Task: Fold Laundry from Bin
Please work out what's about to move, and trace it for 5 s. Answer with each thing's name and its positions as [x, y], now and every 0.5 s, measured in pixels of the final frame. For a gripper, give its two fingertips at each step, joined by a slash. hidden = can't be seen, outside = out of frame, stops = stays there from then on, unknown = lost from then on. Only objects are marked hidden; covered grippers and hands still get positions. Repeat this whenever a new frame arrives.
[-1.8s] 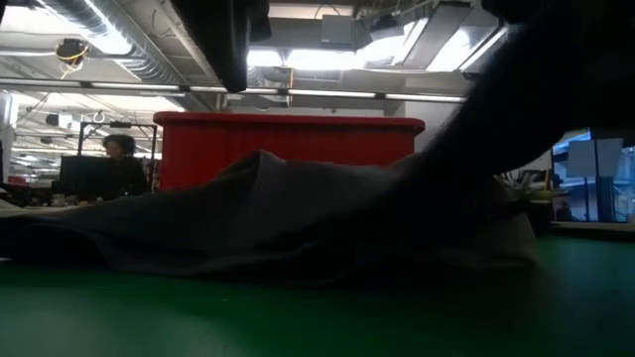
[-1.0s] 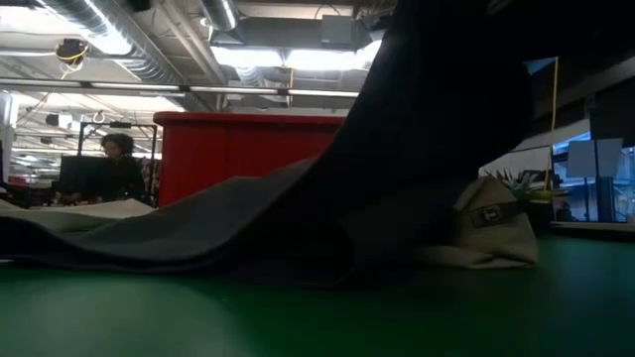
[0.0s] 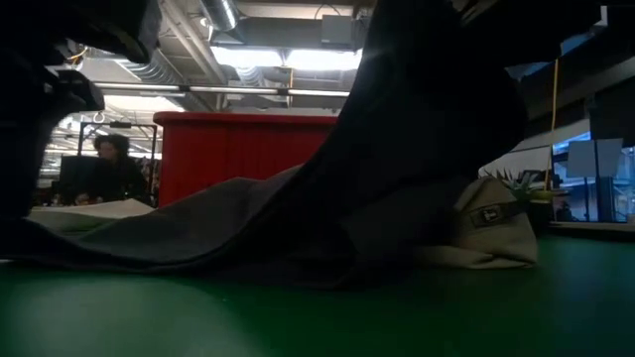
dark gray shorts: [337, 174] [336, 172] [328, 164] [320, 177] [308, 206] [299, 210] stops
left gripper: [0, 248]/[18, 228] [27, 249]/[43, 243] [119, 170]/[129, 165] [196, 129]/[203, 127] [238, 146]/[244, 144] [250, 156]/[256, 154] [254, 159]/[260, 157] [254, 159]/[261, 157] [255, 162]/[261, 157] [267, 153]/[272, 148] [259, 131]/[265, 128]
right gripper: [422, 15]/[430, 20] [423, 17]/[431, 22] [433, 32]/[441, 37] [432, 71]/[440, 75] [413, 130]/[420, 134] [398, 156]/[406, 159] [397, 165]/[405, 168] [397, 166]/[407, 170] [397, 169]/[409, 174] [411, 153]/[418, 158] [386, 109]/[392, 115]

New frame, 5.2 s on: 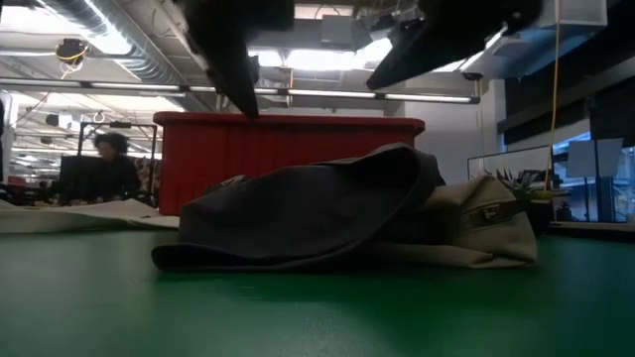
dark gray shorts: [303, 212] [303, 212] [303, 213] [303, 213] [304, 212] [311, 207] [324, 203] [330, 203] [336, 203] [337, 187] [341, 141]
left gripper: [251, 119]/[257, 116] [198, 96]/[208, 93] [151, 78]/[165, 75] [125, 69]/[141, 65] [143, 70]/[157, 66] [178, 83]/[189, 79] [201, 140]/[219, 136] [177, 204]/[205, 195] [154, 268]/[191, 254] [146, 240]/[169, 231] [176, 135]/[186, 131]
right gripper: [366, 83]/[372, 90] [331, 122]/[343, 127] [308, 155]/[328, 157] [318, 181]/[333, 183] [335, 170]/[343, 171] [364, 141]/[372, 143] [428, 126]/[437, 128] [465, 133]/[475, 135] [502, 139]/[512, 141] [520, 128]/[530, 130] [490, 64]/[499, 66]

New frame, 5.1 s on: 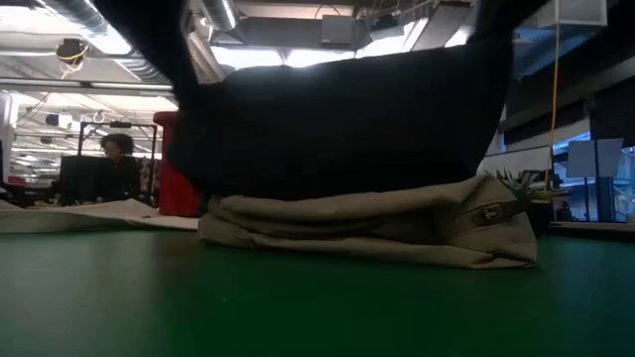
dark gray shorts: [342, 129] [349, 155] [337, 171] [335, 177] [332, 183] [332, 190] [332, 192] [332, 192] [332, 193] [332, 194] [339, 195]
left gripper: [187, 107]/[195, 103] [233, 115]/[241, 113] [249, 140]/[256, 138] [252, 144]/[259, 142] [254, 148]/[261, 146] [260, 145]/[268, 144] [265, 138]/[273, 135] [256, 154]/[262, 151] [252, 185]/[258, 181] [249, 194]/[255, 190] [248, 194]/[254, 192]
right gripper: [478, 45]/[487, 48] [431, 102]/[439, 104] [415, 133]/[422, 134] [409, 142]/[415, 143] [402, 149]/[411, 150] [430, 153]/[436, 154] [442, 169]/[451, 173] [434, 164]/[444, 174] [430, 175]/[441, 181] [429, 182]/[437, 186] [439, 180]/[451, 185]

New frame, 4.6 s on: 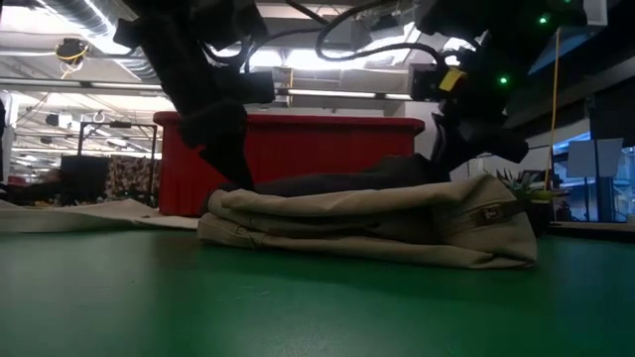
dark gray shorts: [332, 194] [341, 195] [350, 195] [357, 195] [357, 195] [357, 197] [358, 201] [359, 205] [359, 208] [363, 208] [366, 205]
folded khaki shorts: [377, 224] [382, 224] [388, 223] [392, 223] stops
left gripper: [248, 194]/[254, 191] [248, 194]/[254, 192] [247, 194]/[253, 192] [249, 191]/[255, 189] [258, 176]/[266, 171] [256, 180]/[266, 173] [245, 202]/[258, 193] [248, 205]/[262, 199] [240, 217]/[253, 211] [245, 216]/[254, 211] [252, 209]/[260, 205]
right gripper: [429, 182]/[436, 185] [442, 180]/[454, 185] [456, 177]/[473, 185] [462, 172]/[484, 182] [443, 160]/[464, 170] [422, 161]/[445, 173] [411, 183]/[437, 197] [417, 208]/[442, 218] [419, 213]/[443, 222] [424, 213]/[440, 219] [427, 204]/[437, 207]

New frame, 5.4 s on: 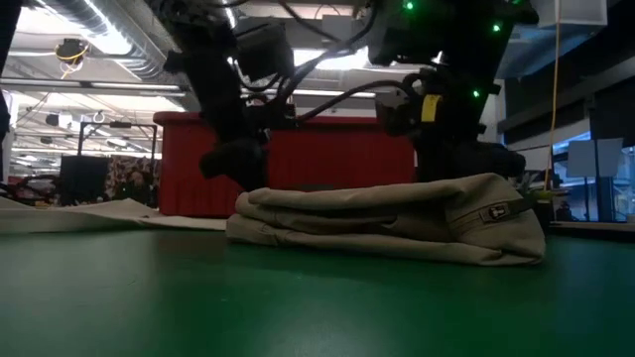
dark gray shorts: [369, 202] [391, 169] [414, 136] [439, 109] [446, 97] [441, 86] [437, 74] [420, 66] [361, 92] [347, 99] [347, 99]
folded khaki shorts: [394, 220] [397, 220] [407, 222] [443, 228] [447, 231] [449, 233] [451, 236] [439, 238] [437, 246] stops
left gripper: [258, 198]/[266, 195] [272, 153]/[281, 150] [282, 114]/[291, 111] [277, 98]/[288, 94] [288, 74]/[298, 70] [250, 58]/[261, 54] [211, 42]/[224, 38] [163, 30]/[180, 26] [158, 69]/[179, 62] [205, 62]/[233, 52] [193, 134]/[228, 124]
right gripper: [429, 197]/[438, 200] [450, 132]/[459, 134] [476, 69]/[487, 71] [515, 24]/[527, 26] [511, 0]/[523, 3] outside outside outside outside outside outside

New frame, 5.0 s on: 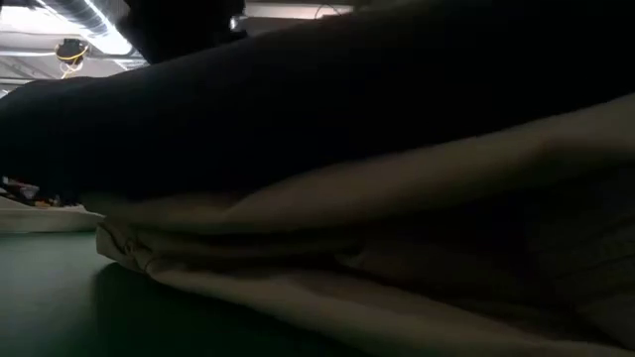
dark gray shorts: [347, 99] [387, 159] [399, 193] [388, 197] [379, 200] stops
folded khaki shorts: [437, 248] [427, 240] [412, 226] [395, 223] [381, 221] stops
left gripper: [193, 134]/[228, 124] [189, 213]/[218, 198] [278, 218]/[293, 208] [283, 217]/[297, 208] [289, 209]/[301, 203] [297, 181]/[305, 177] [303, 172]/[309, 169] [310, 176]/[317, 173] [313, 180]/[320, 177] [305, 183]/[314, 179] [298, 185]/[308, 181]
right gripper: outside [556, 203]/[605, 218] [486, 213]/[521, 226] [454, 213]/[482, 224] [428, 208]/[448, 216] [425, 178]/[435, 181] [422, 167]/[429, 169] [419, 172]/[426, 174] [421, 174]/[428, 176] [432, 173]/[440, 175] [444, 173]/[452, 175]

